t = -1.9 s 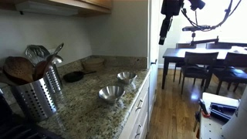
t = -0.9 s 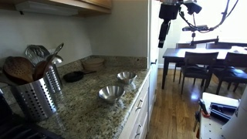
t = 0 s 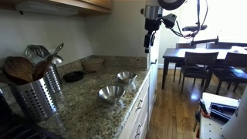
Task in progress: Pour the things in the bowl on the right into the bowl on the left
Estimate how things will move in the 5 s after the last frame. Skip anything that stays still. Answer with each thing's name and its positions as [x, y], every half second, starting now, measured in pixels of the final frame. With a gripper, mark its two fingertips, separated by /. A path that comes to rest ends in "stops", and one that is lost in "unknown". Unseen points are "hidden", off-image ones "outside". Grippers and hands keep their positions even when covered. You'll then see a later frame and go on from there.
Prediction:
gripper: [151, 46]/[147, 52] [144, 53]/[139, 59] [138, 58]/[133, 64] [136, 65]/[131, 71] [136, 69]/[131, 75] [136, 71]/[132, 76] [135, 73]/[133, 75] [134, 73]/[133, 74] [134, 73]/[133, 74] [133, 69]/[131, 71] [133, 67]/[131, 69]

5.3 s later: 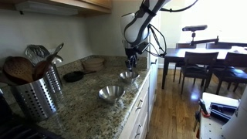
pile of chickpeas: hidden hidden hidden hidden hidden hidden hidden [130, 79] [129, 79] [127, 78] [125, 78]
gripper: [134, 67]/[131, 71] [137, 68]/[132, 74] [137, 68]/[133, 74] [138, 68]/[133, 75] [139, 69]/[133, 76] [138, 71]/[134, 77] [137, 74]/[135, 76] [136, 72]/[134, 74] [134, 70]/[133, 71] [132, 69]/[132, 70] [129, 71]/[129, 72]

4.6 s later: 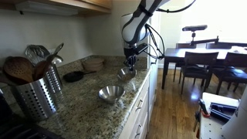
stainless steel bowl: [127, 75] [125, 75] [123, 74] [121, 72] [119, 70] [118, 70] [116, 71] [115, 71] [113, 71] [112, 70] [111, 69]
pile of chickpeas: [127, 78] [125, 78] [122, 78] [120, 76] [119, 74] [118, 73] [116, 75] [114, 75] [114, 75] [112, 75] [111, 74]
gripper: [131, 70]/[131, 70] [129, 71]/[128, 72] [127, 68]/[127, 69] [124, 64]/[124, 64] [122, 64]/[122, 65] [120, 63]/[120, 64] [117, 63]/[117, 64] [115, 64]/[115, 64] [113, 62]/[113, 63] [112, 61]/[112, 62] [110, 59]/[110, 60]

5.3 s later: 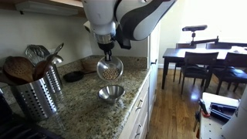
pile of chickpeas: [110, 74] [109, 76] [110, 80] [110, 82] [111, 84] [111, 87] [111, 90] [112, 94] [112, 97] stops

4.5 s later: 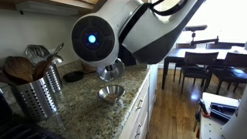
stainless steel bowl: [110, 69] [110, 69] [109, 70] [109, 71] [114, 66] [123, 61] [130, 61] [135, 61] [134, 64] [132, 68] [129, 73]
gripper: [107, 57]/[107, 58] [106, 57]/[106, 59] [104, 57]/[105, 58] [104, 59]/[104, 60] [112, 55]/[112, 56] [122, 50]/[122, 51] [131, 51]/[131, 52] [138, 53]/[137, 54] [137, 57]/[137, 58] [136, 62]/[136, 62] [134, 68]/[133, 69]

